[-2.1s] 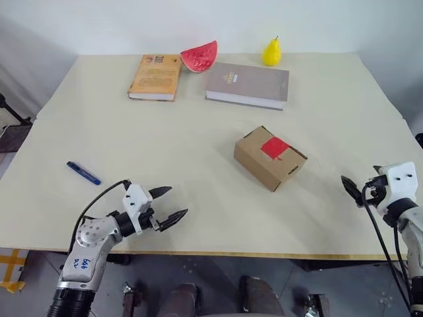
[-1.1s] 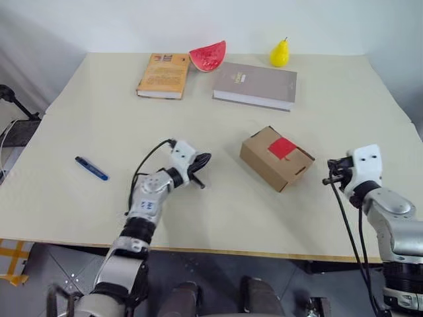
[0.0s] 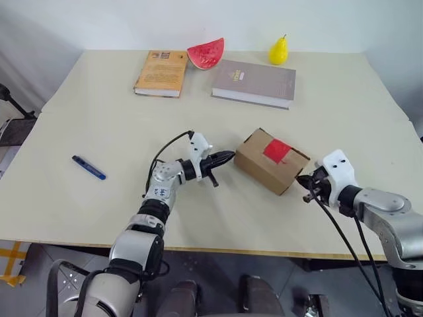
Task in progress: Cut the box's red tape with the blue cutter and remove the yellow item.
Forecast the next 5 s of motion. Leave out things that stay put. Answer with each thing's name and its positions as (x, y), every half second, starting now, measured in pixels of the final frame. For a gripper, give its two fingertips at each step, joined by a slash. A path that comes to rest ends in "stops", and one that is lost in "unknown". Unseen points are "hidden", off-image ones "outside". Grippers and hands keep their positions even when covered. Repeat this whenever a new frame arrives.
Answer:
cardboard box with red tape: (271, 161) (252, 180) (250, 184) (247, 184) stops
blue cutter: (89, 168) (92, 166) (89, 167) (85, 170) (84, 170) (83, 170) (84, 169) (84, 169) (87, 165) (80, 165) (79, 166)
left gripper: (234, 153)/(235, 155) (213, 174)/(213, 176) (200, 176)/(201, 178) (146, 156)/(171, 170) (106, 165)/(134, 170) (66, 174)/(96, 170) (61, 183)/(94, 171) (68, 183)/(100, 168) (62, 190)/(92, 172) (37, 202)/(71, 179) (40, 187)/(77, 168)
right gripper: (296, 179)/(297, 177) (280, 199)/(280, 197) (310, 194)/(311, 192) (306, 145)/(329, 127) (286, 144)/(304, 124) (268, 143)/(281, 121) (263, 141)/(274, 116) (266, 138)/(275, 114) stops

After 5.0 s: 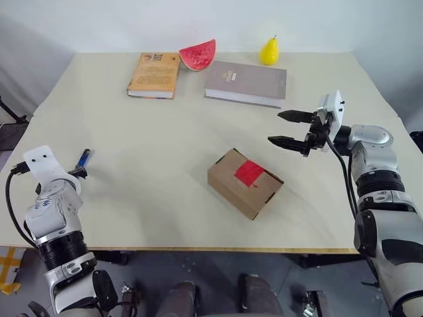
blue cutter: (79, 166) (87, 164) (89, 165) (91, 166) (92, 168) (92, 170) (93, 172) (98, 174) (100, 175) stops
left gripper: (40, 187)/(77, 168) (50, 181)/(88, 169) (58, 174)/(95, 171) (68, 167)/(102, 172) (75, 167)/(101, 173) (84, 171)/(98, 175) (93, 175)/(95, 177) (95, 177)/(103, 179) (92, 178)/(109, 180) (92, 180)/(112, 182) (98, 184)/(104, 186)
right gripper: (268, 138)/(278, 114) (270, 138)/(280, 116) (271, 138)/(282, 115) (277, 142)/(288, 118) (280, 143)/(291, 119) (283, 143)/(295, 119) (286, 143)/(298, 119) (287, 144)/(299, 120) stops

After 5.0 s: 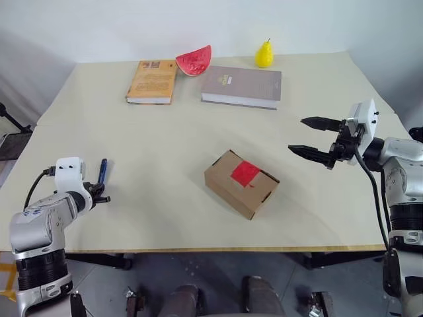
blue cutter: (101, 176) (151, 187) (178, 206) (178, 214) (174, 225) (173, 225) (173, 213) (175, 176) (182, 147) (189, 146) (193, 145)
left gripper: (98, 184)/(104, 186) (145, 192)/(149, 195) (171, 205)/(172, 210) (171, 211)/(171, 216) (165, 222)/(165, 228) (163, 222)/(163, 228) (164, 211)/(165, 217) (167, 177)/(170, 182) (175, 148)/(179, 154) (184, 145)/(187, 152) (189, 144)/(193, 151)
right gripper: (288, 147)/(300, 121) (286, 147)/(297, 119) (256, 172)/(261, 151) (215, 201)/(218, 197) (197, 225)/(197, 213) (186, 226)/(185, 215) (191, 208)/(190, 192) (210, 168)/(212, 144) (207, 149)/(213, 126) (200, 145)/(205, 133) (197, 142)/(198, 139)

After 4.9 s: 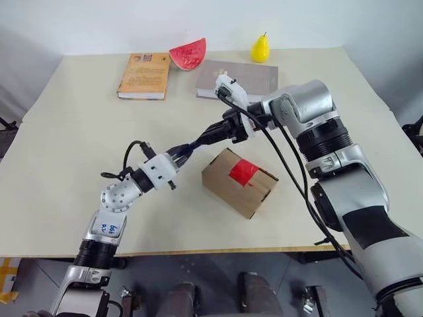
cardboard box with red tape: (239, 183) (239, 183) (240, 183) (240, 183) (247, 184) (244, 183) (247, 183) (249, 183) stops
blue cutter: (193, 145) (194, 145) (206, 122) (229, 104) (267, 103) (272, 127) (270, 144) (263, 147) (265, 149) (271, 151) (277, 156)
left gripper: (189, 144)/(192, 151) (190, 143)/(194, 151) (165, 147)/(181, 162) (145, 155)/(167, 173) (187, 150)/(202, 165) (229, 160)/(230, 164) (231, 162)/(233, 165) (231, 162)/(233, 165) (231, 162)/(232, 165) (233, 164)/(234, 167) (235, 166)/(236, 169)
right gripper: (197, 142)/(198, 139) (199, 140)/(200, 137) (211, 118)/(211, 116) (237, 101)/(237, 98) (277, 103)/(278, 97) (277, 127)/(278, 120) (273, 144)/(274, 138) (268, 147)/(269, 141) (269, 149)/(270, 143) (276, 152)/(276, 145) (282, 156)/(283, 150)

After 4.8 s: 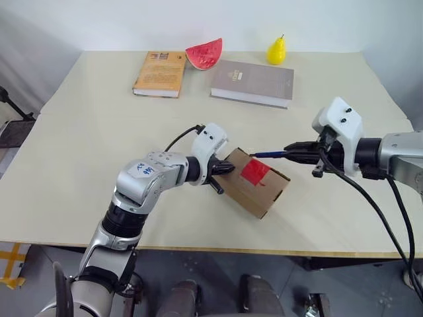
cardboard box with red tape: (252, 183) (252, 183) (255, 185) (258, 186) (261, 187) (258, 186) (255, 185) stops
blue cutter: (277, 155) (277, 157) (282, 159) (286, 161) (290, 165) (289, 167) (288, 168) (282, 162) (282, 158) stops
left gripper: (234, 165)/(235, 168) (237, 168)/(238, 170) (240, 169)/(242, 172) (244, 170)/(245, 173) (247, 171)/(248, 174) (245, 170)/(247, 173) stops
right gripper: (284, 155)/(284, 149) (281, 158)/(282, 152) (289, 160)/(289, 154) (292, 162)/(293, 156) (295, 166)/(296, 161) (293, 168)/(294, 162) (291, 169)/(292, 164) (282, 161)/(285, 155) (282, 156)/(285, 150) stops

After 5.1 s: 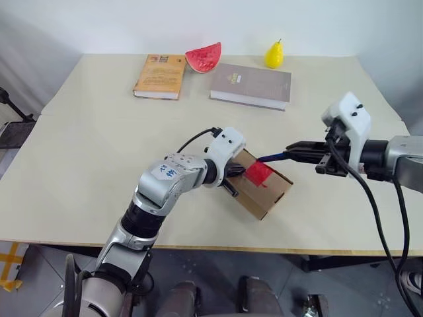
cardboard box with red tape: (255, 184) (255, 184) (253, 184) (252, 183) (254, 183) (225, 188) (217, 189) stops
blue cutter: (280, 157) (303, 157) (309, 181) (311, 186) (314, 187) (314, 188) (314, 188) (313, 187) hidden hidden hidden
left gripper: (245, 168)/(246, 171) (245, 168)/(246, 171) (243, 168)/(244, 171) (222, 186)/(223, 188) (220, 189)/(221, 191) (208, 172)/(209, 174) (200, 170)/(201, 172) (204, 170)/(205, 173) (213, 170)/(214, 173) (222, 170)/(223, 173) (225, 170)/(227, 173)
right gripper: (283, 154)/(286, 148) (306, 155)/(309, 149) (318, 179)/(336, 177) (316, 167)/(336, 158) (277, 165)/(282, 161) (245, 185)/(247, 183) (246, 177)/(248, 175) (254, 155)/(256, 153) (251, 164)/(261, 154) (246, 181)/(266, 162) (243, 188)/(267, 165)

